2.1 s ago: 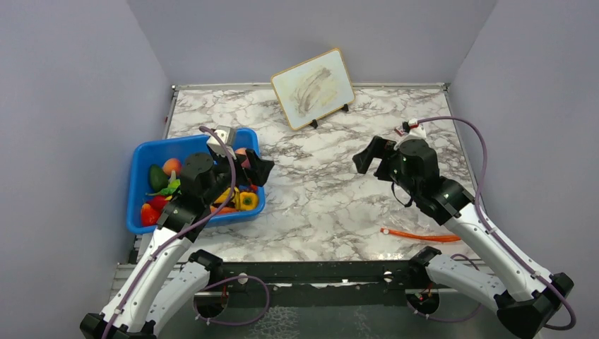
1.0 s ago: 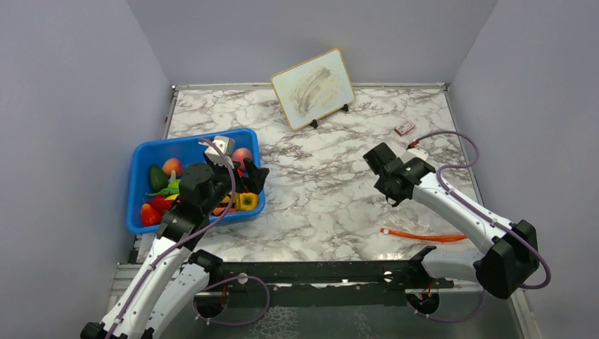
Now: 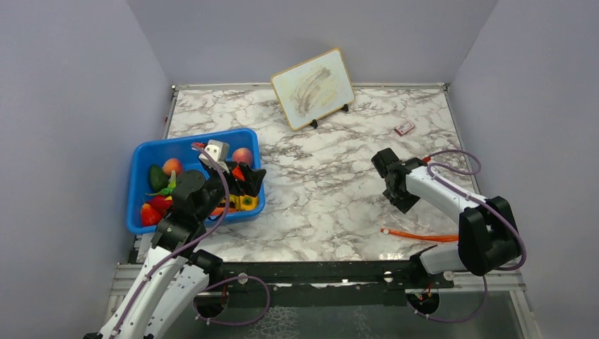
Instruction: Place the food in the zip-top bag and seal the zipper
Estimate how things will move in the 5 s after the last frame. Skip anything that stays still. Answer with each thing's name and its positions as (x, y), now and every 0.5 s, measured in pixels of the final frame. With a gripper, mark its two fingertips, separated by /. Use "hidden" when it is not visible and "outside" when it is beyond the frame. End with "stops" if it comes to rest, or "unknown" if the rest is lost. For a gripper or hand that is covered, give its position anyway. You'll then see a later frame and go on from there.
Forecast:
clear zip-top bag with orange zipper: (422, 210) (417, 206) (397, 193) (364, 174) (343, 178) (343, 176) (343, 176) (343, 176) (343, 175) (343, 173) (346, 170)
robot's left gripper: (238, 162)/(265, 169) (238, 162)/(265, 169) (247, 162)/(272, 170) (252, 165)/(276, 174) (256, 166)/(279, 175) (281, 158)/(301, 170) (334, 169)/(347, 184) (348, 195)/(355, 212) (350, 198)/(352, 202) (348, 201)/(348, 201) (351, 188)/(351, 188)
robot's right gripper: (396, 200)/(405, 209) (398, 206)/(399, 206) (375, 181)/(376, 181) (338, 177)/(339, 177) (323, 176)/(335, 180) (358, 158)/(377, 170) (379, 169)/(394, 188) (381, 171)/(396, 189) (382, 171)/(396, 189) (386, 166)/(400, 184) (386, 175)/(394, 186)

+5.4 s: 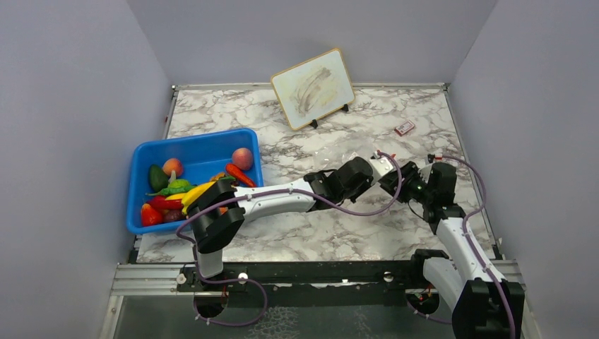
clear zip-top bag with orange zipper: (348, 169) (350, 168) (356, 169) (366, 162) (377, 160) (367, 159) (357, 158) (345, 153) (343, 161) (347, 168) (343, 170)
robot's left gripper: (360, 183)/(360, 184) (363, 184)/(363, 184) (367, 184)/(367, 184) (346, 167)/(347, 167) (342, 161)/(362, 175) (344, 149)/(365, 165) (338, 155)/(339, 156) (312, 148)/(312, 149) (311, 164)/(315, 165) (313, 163)/(333, 175) (323, 164)/(344, 177)
robot's right gripper: (377, 177)/(381, 184) (373, 178)/(376, 184) (375, 179)/(375, 180) (380, 164)/(381, 165) (380, 157)/(381, 158) (362, 159)/(363, 159) (366, 160)/(367, 161) (373, 162)/(374, 163) (367, 163)/(368, 163) (360, 162)/(361, 162) (347, 166)/(348, 166)

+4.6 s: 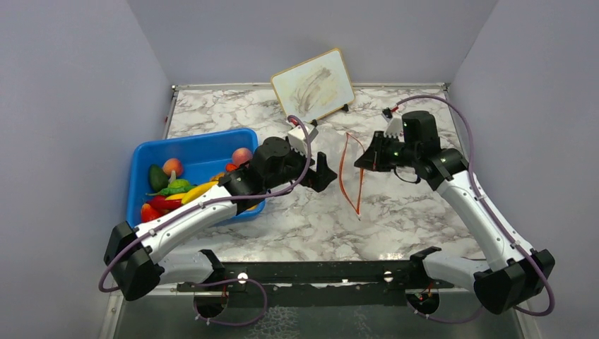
clear zip-top bag with orange zipper: (348, 170) (341, 170) (336, 166) (332, 161) (330, 157) (337, 155) (350, 155) (360, 155) (360, 158) (358, 161) (351, 161)
yellow banana bunch: (206, 196) (206, 196) (206, 196) (206, 196) (206, 196) (206, 196) (206, 196) (206, 196) (206, 196) (207, 195) (224, 182)
robot's left gripper: (316, 162)/(336, 174) (326, 162)/(346, 176) (334, 162)/(334, 162) (331, 159)/(331, 159) (301, 154)/(302, 155) (299, 152)/(317, 157) (268, 153)/(294, 153) (228, 177)/(253, 168) (227, 196)/(242, 189) (234, 197)/(238, 195) (230, 180)/(235, 178)
robot's right gripper: (355, 164)/(356, 164) (346, 166)/(347, 166) (344, 162)/(348, 162) (347, 166)/(349, 166) (360, 156)/(361, 156) (362, 149)/(363, 149) (370, 153)/(372, 153) (369, 154)/(370, 154) (369, 158)/(371, 158) (364, 162)/(365, 162) (356, 166)/(357, 166)

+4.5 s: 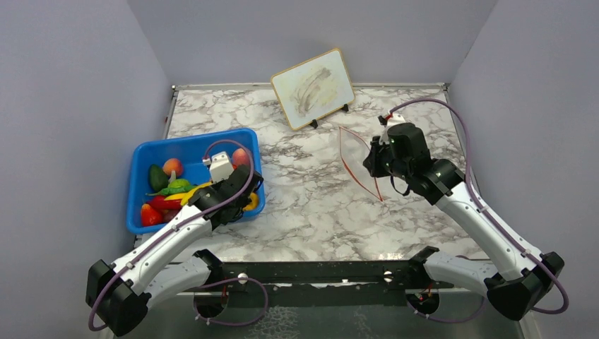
clear zip-top bag with orange zipper: (358, 161) (352, 161) (345, 161) (339, 161) (331, 162) (324, 164) (323, 164) (321, 164) (320, 165) (316, 165) (312, 166)
yellow banana bunch: (206, 196) (223, 182) (240, 169) (266, 163) (299, 169) (311, 172) (320, 172) (329, 173) (328, 170) (317, 162) (309, 160)
robot's left gripper: (234, 198)/(239, 196) (231, 181)/(235, 179) (243, 167)/(247, 166) (274, 172)/(277, 173) (295, 184)/(296, 187) (298, 181)/(298, 184) (318, 188)/(317, 191) (323, 186)/(323, 189) (320, 181)/(321, 183) (309, 168)/(311, 168) (306, 156)/(306, 154)
robot's right gripper: (365, 162)/(366, 162) (356, 166)/(357, 166) (350, 164)/(351, 164) (342, 163)/(343, 163) (333, 165)/(334, 165) (324, 169)/(325, 169) (322, 171)/(323, 171) (325, 169)/(325, 169) (329, 167)/(330, 167) (329, 165)/(330, 165) (327, 155)/(328, 155)

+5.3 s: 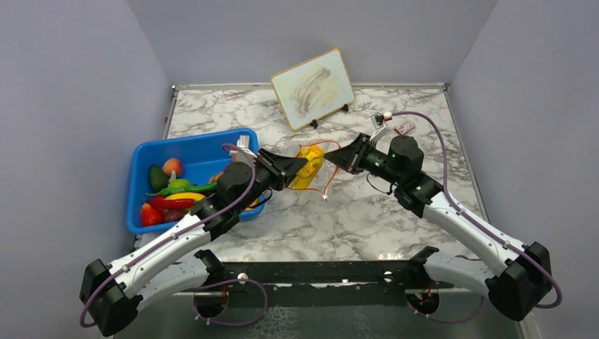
clear zip-top bag with orange zipper: (310, 169) (308, 169) (312, 171) (316, 172) (320, 173) (323, 174) (327, 175) (331, 176) (335, 177) (339, 178) (341, 179)
yellow banana bunch: (306, 167) (304, 166) (308, 168) (312, 171) (316, 174) (320, 176) (324, 179) (328, 182) (332, 184) (336, 187) (338, 188)
robot's left gripper: (305, 161)/(306, 158) (300, 158)/(309, 145) (286, 168)/(303, 166) (291, 184)/(309, 186) (308, 171)/(309, 171) (318, 158)/(318, 158) (319, 159)/(319, 159) (319, 163)/(319, 163) (314, 155)/(315, 156) (324, 163)/(326, 164) (300, 157)/(323, 164)
robot's right gripper: (325, 154)/(326, 154) (325, 155)/(325, 155) (328, 156)/(329, 156) (330, 154)/(331, 154) (338, 160)/(339, 160) (348, 159)/(352, 159) (348, 153)/(356, 152) (335, 148)/(348, 144) (354, 137)/(355, 136) (354, 162)/(355, 161) (349, 159)/(350, 159)

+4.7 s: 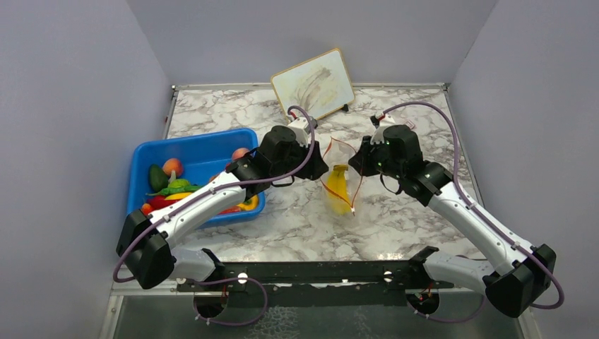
long green chili pepper: (191, 188) (191, 188) (191, 188) (191, 188) (191, 188) (191, 187) (191, 183) (189, 175) (189, 150) (217, 124) (274, 119)
robot's left gripper: (316, 164)/(328, 168) (288, 152)/(315, 159) (255, 146)/(282, 143) (219, 169)/(232, 155) (207, 190)/(213, 175) (208, 193)/(212, 181) (210, 190)/(213, 183) (209, 184)/(210, 180) (199, 172)/(201, 168) (217, 143)/(220, 141) (267, 140)/(270, 141)
robot's right gripper: (350, 160)/(351, 160) (347, 160)/(348, 160) (345, 162)/(346, 162) (345, 165)/(346, 165) (345, 166)/(346, 166) (344, 168)/(345, 167) (344, 168)/(345, 168) (343, 169)/(344, 169) (340, 172)/(341, 172) (335, 173)/(336, 173) (330, 170)/(331, 171)

